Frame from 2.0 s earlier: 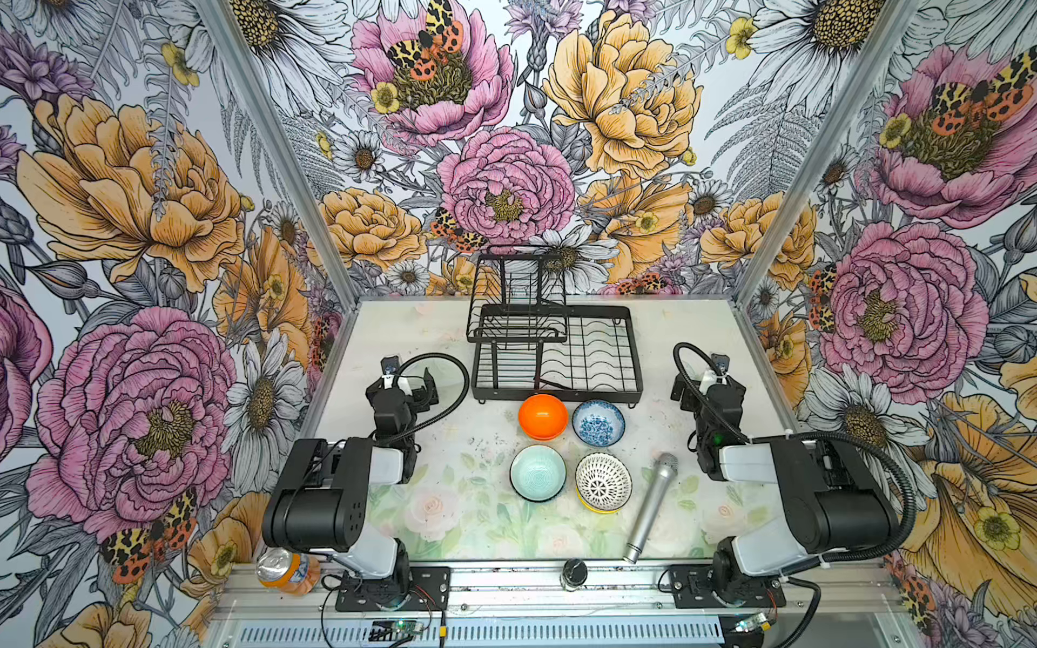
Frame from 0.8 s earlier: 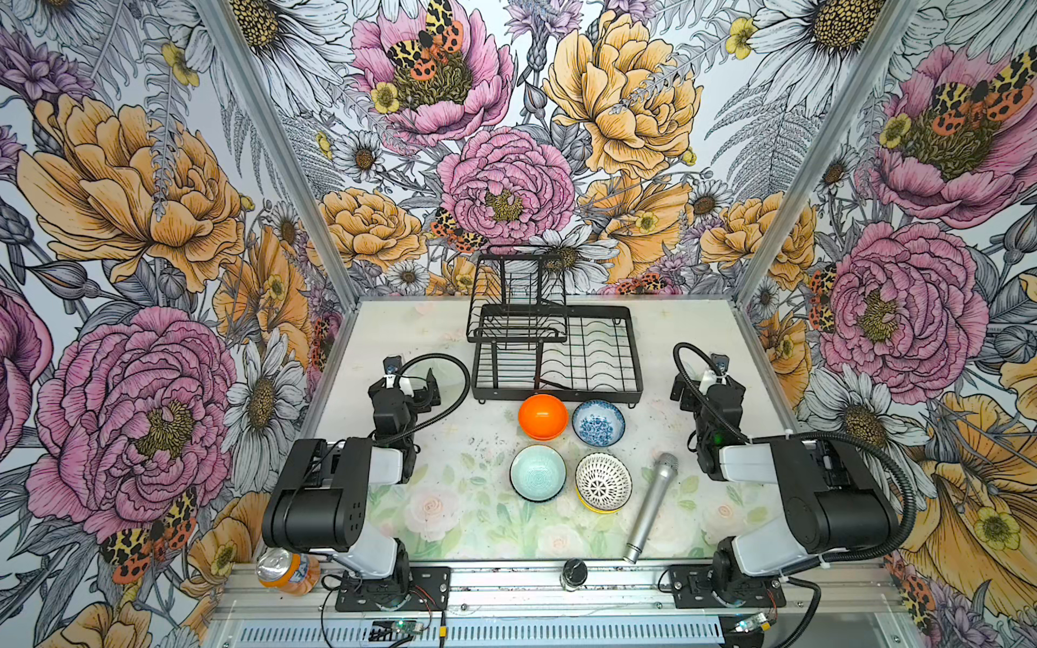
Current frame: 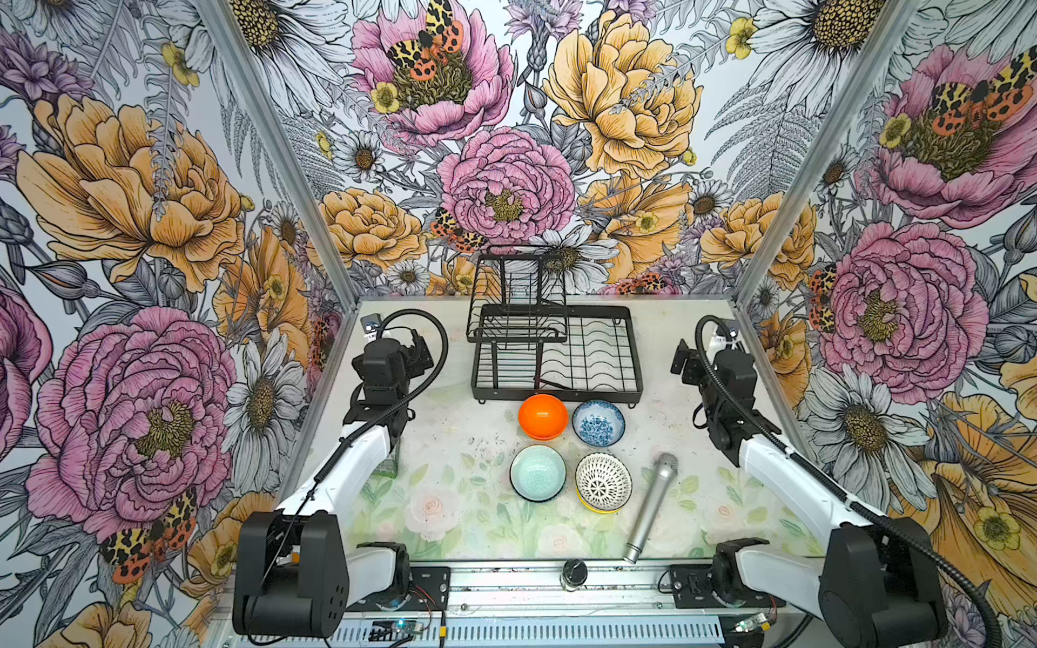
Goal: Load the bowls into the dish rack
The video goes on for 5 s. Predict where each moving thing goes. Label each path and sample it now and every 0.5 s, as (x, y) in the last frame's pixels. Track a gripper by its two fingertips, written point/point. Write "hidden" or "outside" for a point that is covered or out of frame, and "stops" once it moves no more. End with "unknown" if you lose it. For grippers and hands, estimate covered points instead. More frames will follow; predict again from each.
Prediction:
orange bowl: (543, 416) (543, 416) (543, 416) (543, 416) (543, 416) (542, 416) (541, 416) (540, 406) (548, 393) (561, 386) (567, 377)
robot's left gripper: (376, 351)/(418, 338) (425, 383)/(468, 378) (466, 405)/(507, 408) (496, 419)/(528, 421) (512, 422)/(532, 423) (523, 422)/(529, 422) (521, 417)/(523, 417) (513, 404)/(515, 404) (524, 389)/(526, 390) (538, 379)/(540, 379) (544, 373)/(547, 373)
robot's right gripper: (683, 342)/(729, 349) (646, 326)/(690, 325) (615, 331)/(656, 324) (605, 331)/(644, 320) (604, 331)/(642, 319) (604, 334)/(642, 323) (604, 338)/(642, 326) (606, 341)/(644, 329) (598, 350)/(634, 339) (572, 372)/(603, 365) (578, 375)/(590, 373)

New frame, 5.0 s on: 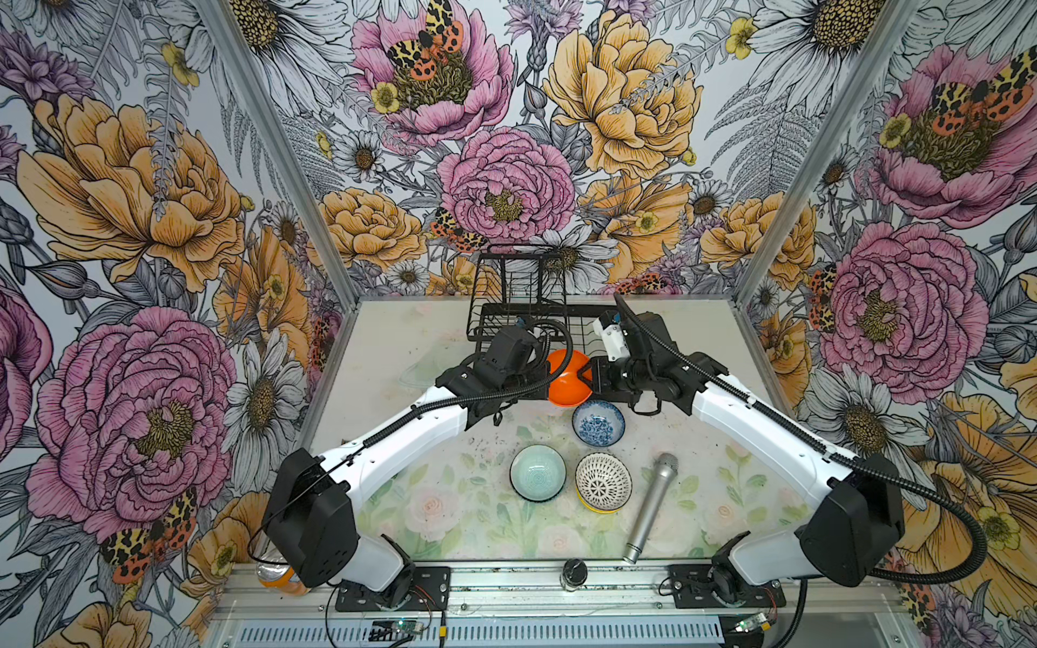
orange bowl: (567, 377) (570, 378) (578, 375) (594, 363) (604, 346) (596, 330) (588, 321) (579, 318) (570, 316) (561, 314) (554, 312)
robot's left gripper: (544, 373)/(547, 373) (546, 372)/(555, 373) (515, 368)/(556, 375) (498, 365)/(538, 372) stops
robot's right gripper: (578, 375)/(590, 373) (586, 377)/(589, 376) (589, 376)/(592, 375) (613, 358)/(616, 357) (620, 334)/(623, 332) (607, 308)/(609, 306) (597, 309)/(598, 307) (583, 305)/(584, 303) (574, 305)/(575, 302) (567, 301)/(568, 299) (560, 299)/(561, 296)

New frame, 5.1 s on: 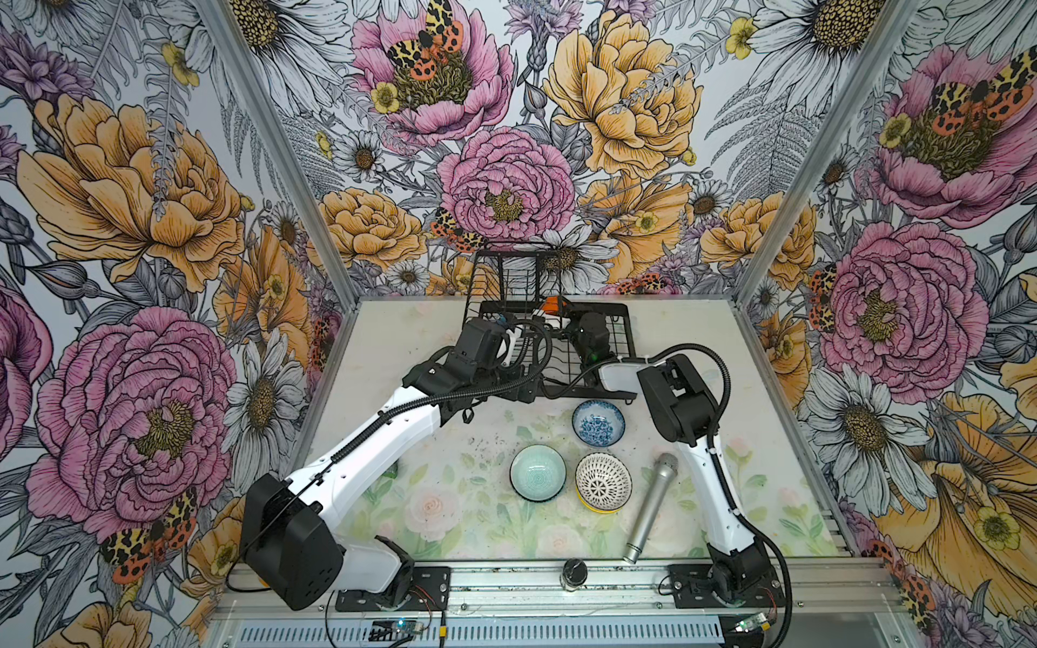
robot's left gripper: (502, 369)/(542, 379) (502, 369)/(542, 380) (502, 369)/(543, 380) (503, 371)/(543, 382) (503, 374)/(543, 385) (501, 372)/(541, 382) (511, 379)/(550, 390) (524, 390)/(561, 403) (543, 405)/(582, 416) (547, 412)/(585, 424) (548, 415)/(583, 425)
robot's right gripper: (560, 299)/(561, 296) (559, 300)/(560, 297) (559, 301)/(561, 296) (561, 307)/(569, 291) (579, 319)/(596, 289) (620, 331)/(649, 303) (635, 317)/(682, 300) (624, 346)/(668, 335) (621, 343)/(663, 334) (615, 341)/(656, 333) (615, 351)/(656, 342)

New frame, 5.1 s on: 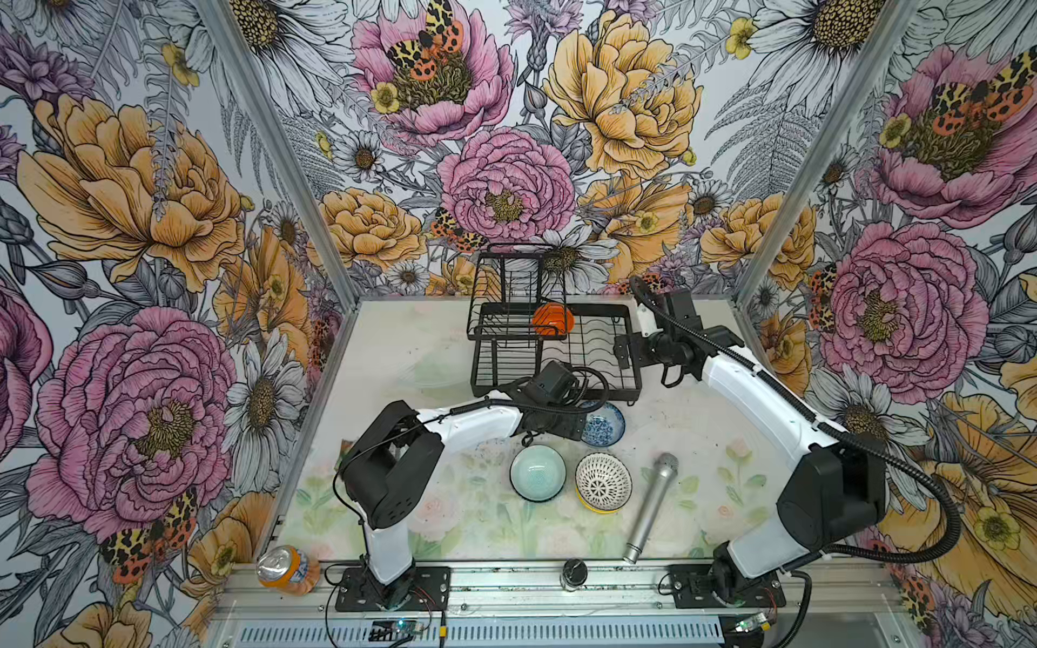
blue floral bowl: (598, 423) (599, 424) (599, 426) (596, 423) (596, 411) (599, 393) (607, 374) (609, 370) (612, 365) (624, 342) (618, 327)
robot's left gripper: (550, 416)/(584, 426) (560, 421)/(586, 428) (576, 420)/(581, 422) (575, 419)/(577, 420) (573, 398)/(575, 398) (577, 382)/(579, 383) (583, 364)/(586, 364) (587, 356)/(589, 357) (577, 352)/(594, 358) (531, 358)/(572, 374) (519, 370)/(559, 384)
robot's right gripper: (615, 351)/(656, 342) (615, 351)/(655, 342) (616, 355)/(656, 346) (618, 352)/(659, 343) (619, 350)/(659, 341) (613, 345)/(649, 335) (609, 364)/(644, 358) (613, 360)/(629, 360) (619, 361)/(625, 361) (641, 332)/(648, 330) (635, 309)/(641, 305)

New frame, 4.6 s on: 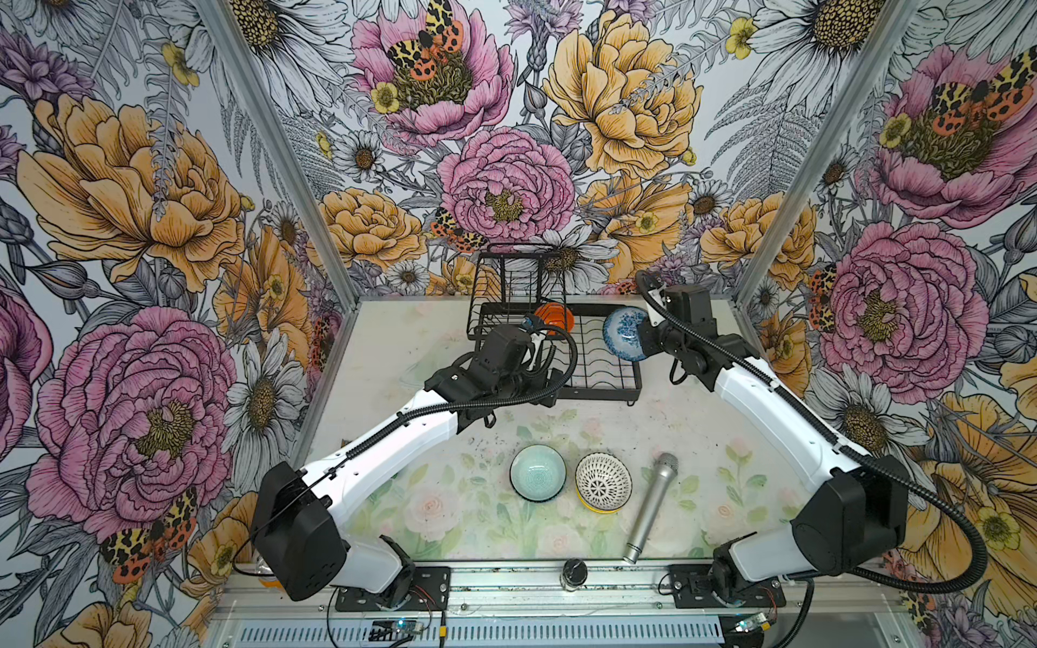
blue floral bowl: (629, 334) (613, 325) (609, 314) (605, 316) (602, 319) stops
robot's left gripper: (523, 365)/(563, 380) (517, 370)/(557, 384) (512, 364)/(552, 378) (514, 363)/(553, 379) (516, 363)/(554, 380) (516, 363)/(555, 380) (516, 363)/(555, 381) (515, 369)/(552, 387) (506, 373)/(545, 391) (497, 383)/(537, 398) (490, 396)/(531, 409)
robot's right gripper: (646, 322)/(653, 319) (627, 305)/(632, 300) (621, 290)/(626, 286) (613, 300)/(615, 295) (603, 304)/(606, 299) (602, 308)/(604, 303) (601, 309)/(604, 302) (598, 323)/(611, 293) (607, 312)/(628, 281) (606, 331)/(645, 306) (612, 364)/(653, 348)

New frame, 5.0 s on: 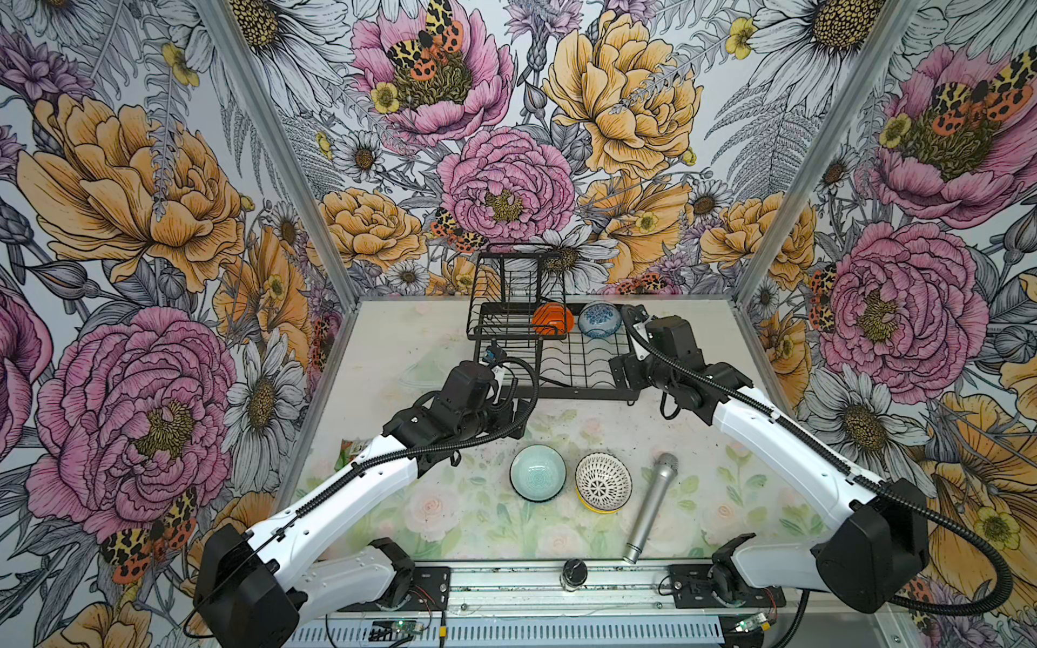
robot's left gripper: (490, 396)/(531, 409) (471, 417)/(513, 428) (475, 441)/(508, 447) (499, 460)/(513, 464) (511, 462)/(517, 463) (512, 465)/(516, 466) (514, 464)/(515, 465) (508, 460)/(514, 462) (509, 463)/(517, 466) (513, 461)/(516, 462) (515, 450)/(518, 451)

